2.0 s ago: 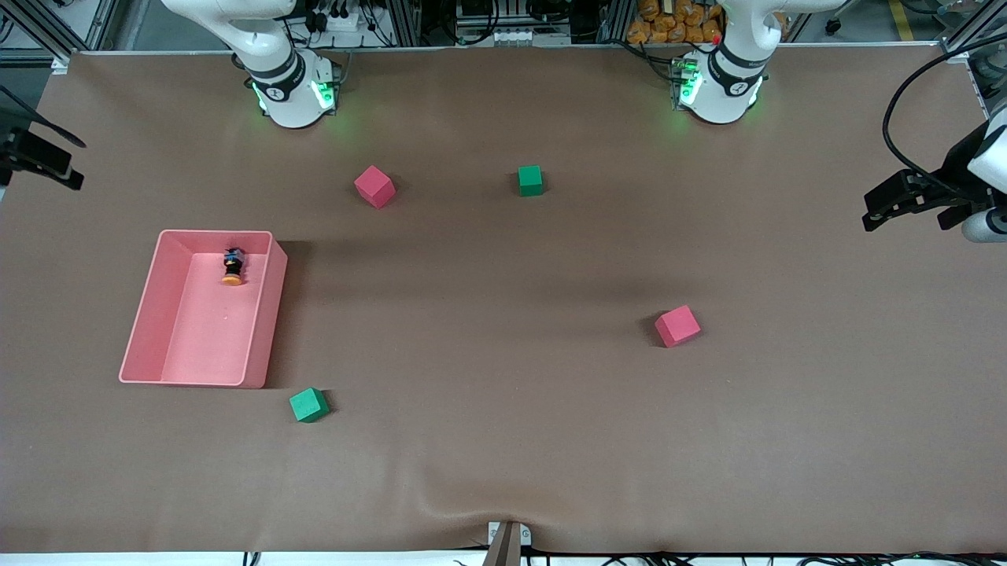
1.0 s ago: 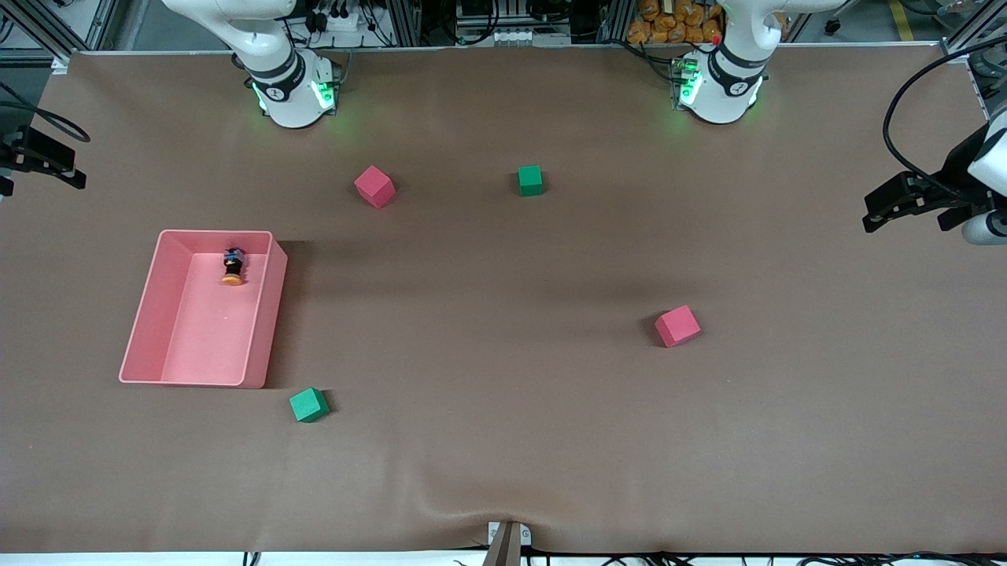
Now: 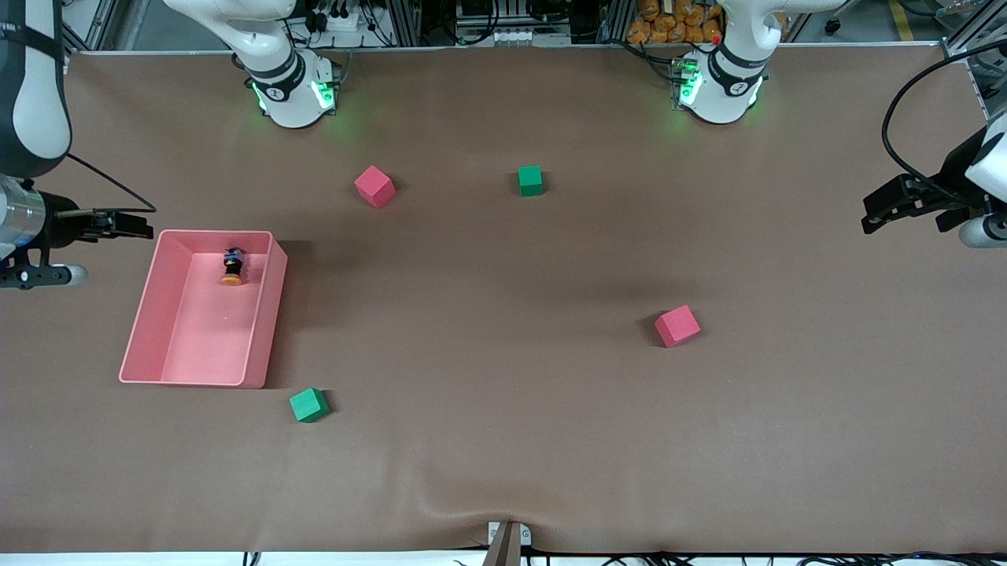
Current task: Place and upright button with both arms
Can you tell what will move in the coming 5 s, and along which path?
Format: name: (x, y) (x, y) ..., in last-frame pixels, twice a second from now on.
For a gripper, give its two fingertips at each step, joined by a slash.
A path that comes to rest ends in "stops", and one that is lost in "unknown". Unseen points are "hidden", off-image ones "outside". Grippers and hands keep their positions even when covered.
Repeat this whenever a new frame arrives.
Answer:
black push button with orange cap: (233, 266) (233, 266) (233, 266) (233, 266) (233, 266) (233, 266) (233, 266) (233, 267) (218, 268) (179, 268) (257, 289)
robot's right gripper: (98, 236)/(149, 233) (152, 252)/(198, 254) (194, 258)/(234, 261) (201, 258)/(239, 261) (209, 265)/(246, 268) (217, 273)/(255, 275) (218, 273)/(255, 275) (227, 276)/(246, 277) (218, 280)/(232, 280) (169, 274)/(185, 274) (242, 298)/(260, 294)

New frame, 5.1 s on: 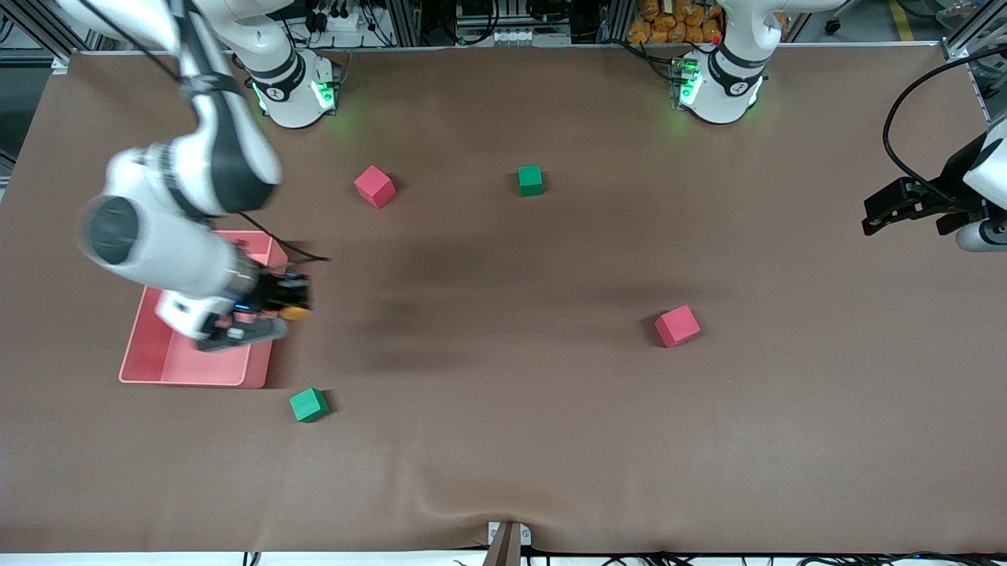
black push button with orange cap: (291, 297) (427, 316) (496, 320) stops
robot's left gripper: (868, 230)/(937, 228) (879, 229)/(948, 229) (878, 229)/(948, 229) (876, 230)/(945, 230) (874, 231)/(944, 231) (874, 231)/(944, 231) (831, 244)/(896, 249) (762, 250)/(824, 256) (651, 255)/(709, 260) (569, 265)/(619, 272) (521, 286)/(568, 291)
robot's right gripper: (285, 307)/(302, 303) (429, 344)/(445, 341) (497, 330)/(512, 330) (497, 323)/(512, 324) (477, 334)/(514, 336) (447, 352)/(491, 361) (409, 345)/(455, 352) (328, 339)/(375, 343) (257, 339)/(304, 340) (189, 345)/(238, 341) (152, 335)/(206, 330)

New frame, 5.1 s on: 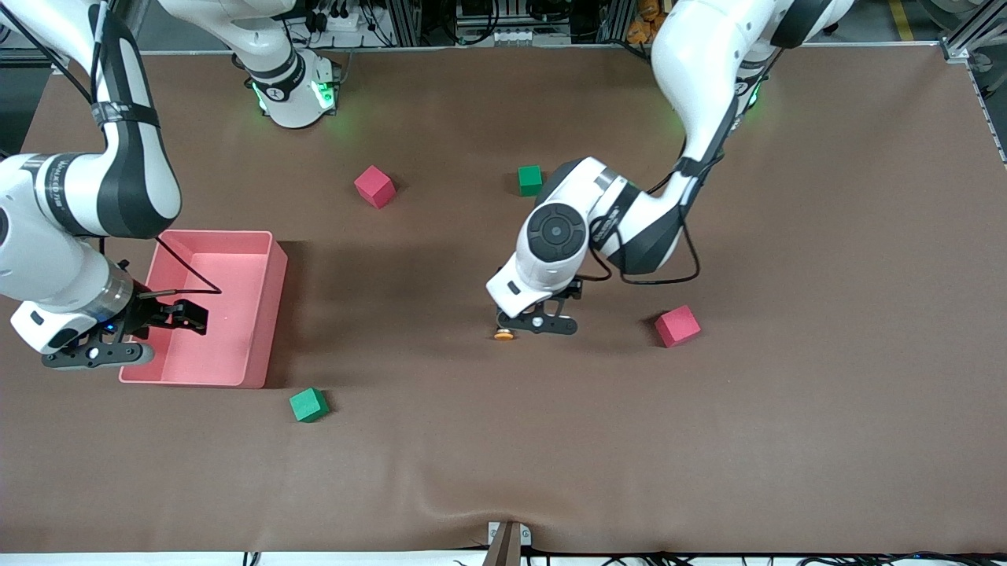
black push button with orange cap: (503, 321) hidden hidden hidden hidden hidden hidden hidden (491, 327) (490, 317) (481, 300)
robot's left gripper: (512, 291)/(558, 295) (494, 307)/(538, 309) (478, 313)/(520, 312) (484, 318)/(523, 317) (486, 318)/(522, 317) (489, 320)/(519, 319) (496, 321)/(510, 321) (491, 327)/(506, 327) (484, 327)/(499, 325) (483, 319)/(499, 313) (469, 300)/(484, 294)
robot's right gripper: (147, 334)/(201, 330) (114, 326)/(170, 324) (109, 314)/(166, 312) (100, 310)/(158, 308) (65, 291)/(123, 284) (52, 262)/(111, 250) (43, 242)/(106, 234) (39, 226)/(102, 219) (34, 208)/(97, 201) stops

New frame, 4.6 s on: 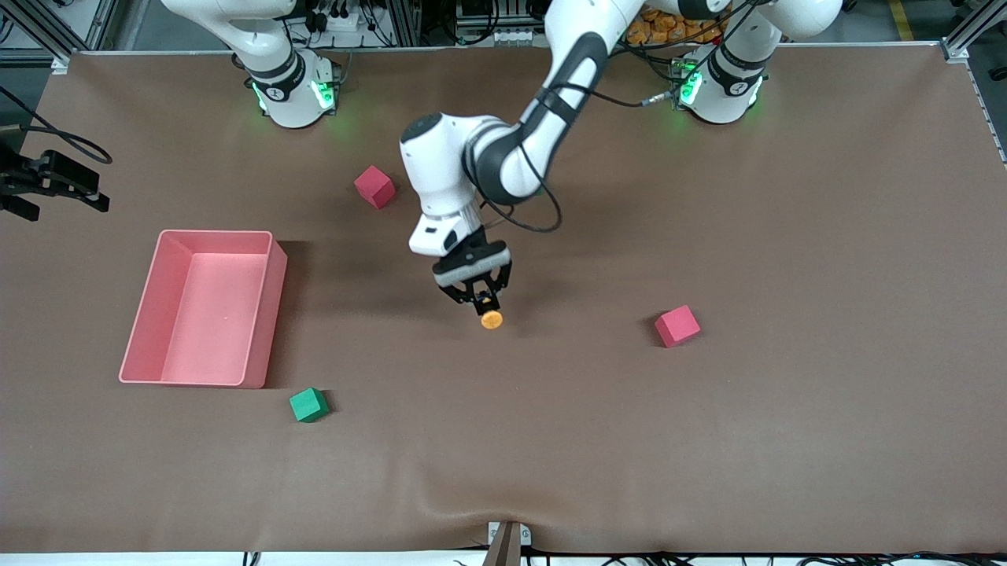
black push button with orange cap: (489, 313) (479, 295) (491, 292) (504, 288) (514, 285) stops
robot's left gripper: (481, 313)/(496, 308) (471, 298)/(486, 292) (497, 301)/(510, 293) (503, 291)/(516, 283) (509, 293)/(522, 285) stops

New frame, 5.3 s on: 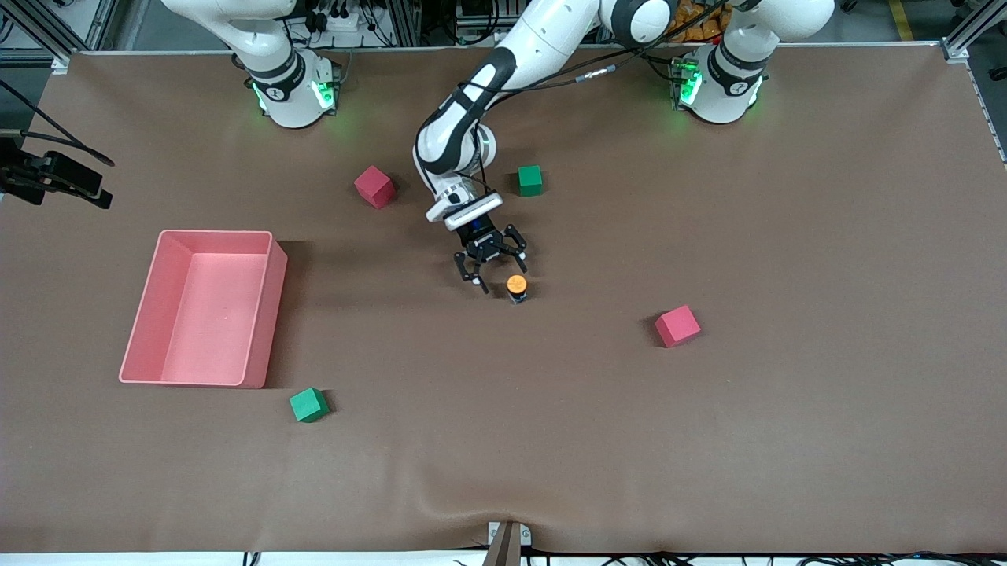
robot's left gripper: (491, 293)/(525, 274) (477, 275)/(513, 255) (472, 260)/(511, 234) (512, 293)/(554, 263) (548, 328)/(596, 301) (612, 359)/(665, 334) (666, 367)/(724, 348) (781, 322)/(846, 309) (874, 218)/(952, 214) (886, 207)/(958, 204) (889, 220)/(958, 219)

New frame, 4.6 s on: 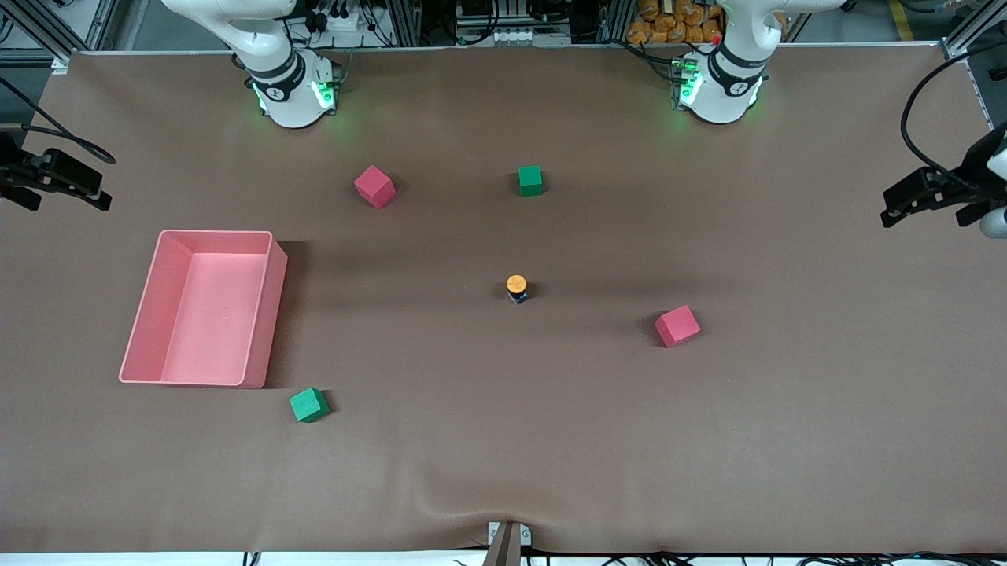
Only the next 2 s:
robot's left gripper: (887, 221)/(957, 219) (893, 220)/(962, 219) (867, 214)/(935, 216) stops

